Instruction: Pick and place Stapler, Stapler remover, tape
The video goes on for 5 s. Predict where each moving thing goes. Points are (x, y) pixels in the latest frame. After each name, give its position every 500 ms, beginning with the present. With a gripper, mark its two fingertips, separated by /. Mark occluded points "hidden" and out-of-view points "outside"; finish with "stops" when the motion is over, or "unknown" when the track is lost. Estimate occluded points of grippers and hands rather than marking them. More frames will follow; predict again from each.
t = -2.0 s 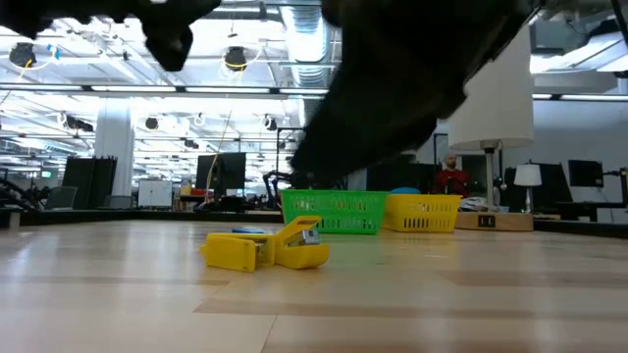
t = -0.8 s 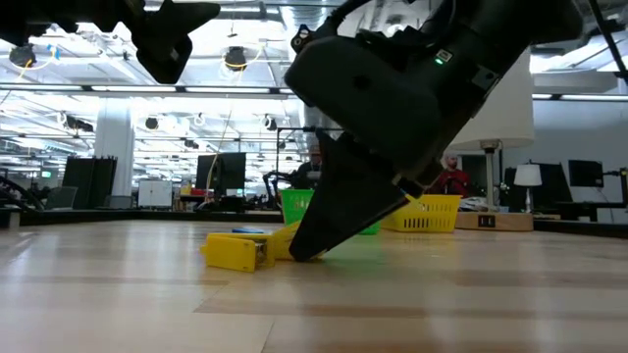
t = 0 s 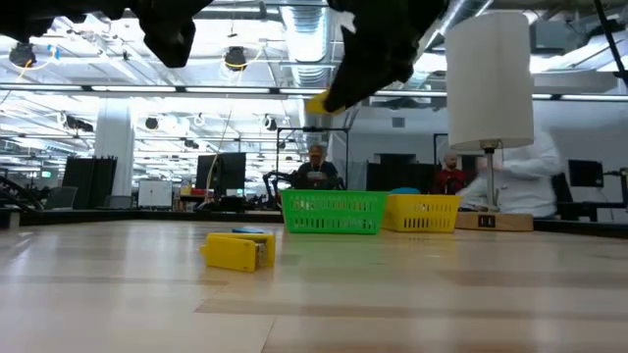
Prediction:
yellow mini stapler: (324, 103) (332, 155) (331, 168) (331, 176) hidden hidden hidden hidden hidden hidden hidden
blue mini stapler: (250, 240) (250, 240) (250, 240) (250, 240) (250, 240) (250, 240) (250, 240) (251, 241) (252, 241) (258, 223) (268, 192)
robot's left gripper: outside (228, 4)/outside (236, 48)/outside (237, 46)/outside (229, 70)/(198, 25) (230, 128)/(209, 98) (251, 211)/(221, 216) (265, 230)/(231, 234) (247, 257)/(222, 261) (246, 254)/(235, 256) (264, 203)/(257, 203)
robot's right gripper: (328, 109)/(331, 111) (338, 162)/(341, 161) (332, 174)/(341, 173) (324, 172)/(335, 170) (304, 162)/(313, 162) (274, 130)/(282, 142) (317, 155)/(322, 167) (342, 169)/(342, 171) stops

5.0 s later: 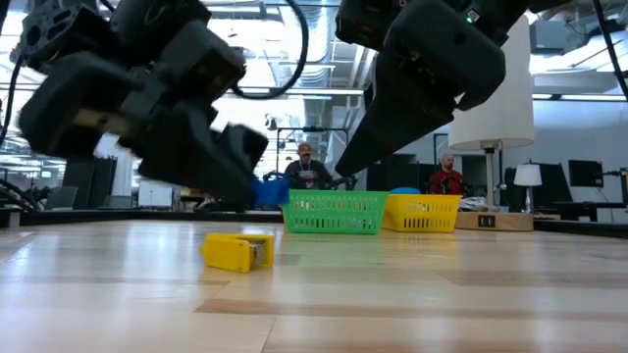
yellow mini stapler: (237, 252) (237, 252) (237, 252) (237, 252) (237, 252) (237, 252) (243, 248) (256, 238) (274, 123) (314, 144) hidden
blue mini stapler: (268, 192) (308, 115) (324, 126) hidden hidden hidden hidden hidden hidden hidden hidden
robot's left gripper: (264, 203)/(257, 203) (307, 111)/(306, 109) (323, 124)/(323, 122) (310, 174)/(312, 172) (296, 156)/(302, 147) (248, 109)/(238, 80) (222, 91)/(206, 55) (208, 137)/(188, 104) (28, 92)/outside outside outside
robot's right gripper: (341, 172)/(342, 170) (354, 193)/(352, 182) (357, 221)/(358, 207) (347, 217)/(352, 205) (292, 159)/(304, 169) (261, 105)/(276, 143) (164, 288)/(215, 266) (226, 268)/(237, 260) (263, 97)/(265, 97) (319, 153)/(321, 153) (314, 185)/(322, 186)

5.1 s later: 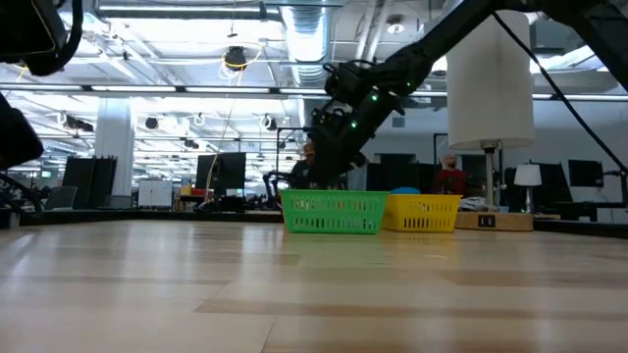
robot's right gripper: (309, 181)/(318, 182) (271, 144)/(280, 148) (279, 151)/(279, 157) (306, 189)/(305, 196) (306, 186)/(304, 192) (312, 181)/(306, 189) stops

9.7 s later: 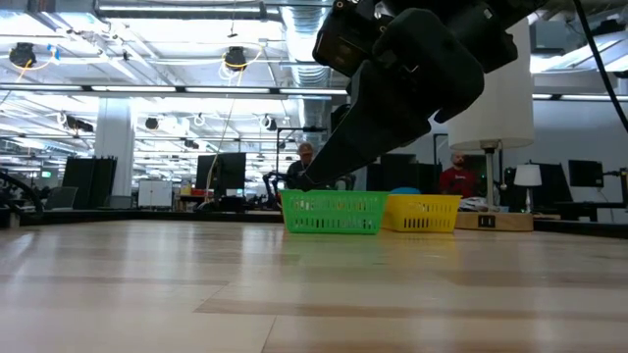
green mini stapler: hidden hidden hidden (162, 140) (286, 91) hidden hidden hidden hidden hidden hidden
robot's left gripper: outside outside outside (198, 146)/(198, 146) (287, 89)/(287, 89) (313, 148)/(314, 148) (314, 150)/(318, 144) (272, 39)/(268, 25) (171, 25)/(155, 4) (160, 31)/(139, 11) (165, 47)/(145, 29)
robot's right gripper: (312, 177)/(302, 186) (311, 176)/(302, 186) (320, 182)/(309, 190) (375, 156)/(363, 162) (390, 106)/(383, 116) (357, 126)/(363, 129) (355, 127)/(362, 130) (370, 58)/(381, 63) (464, 84)/(449, 104) (473, 95)/(462, 110) (473, 94)/(462, 112)

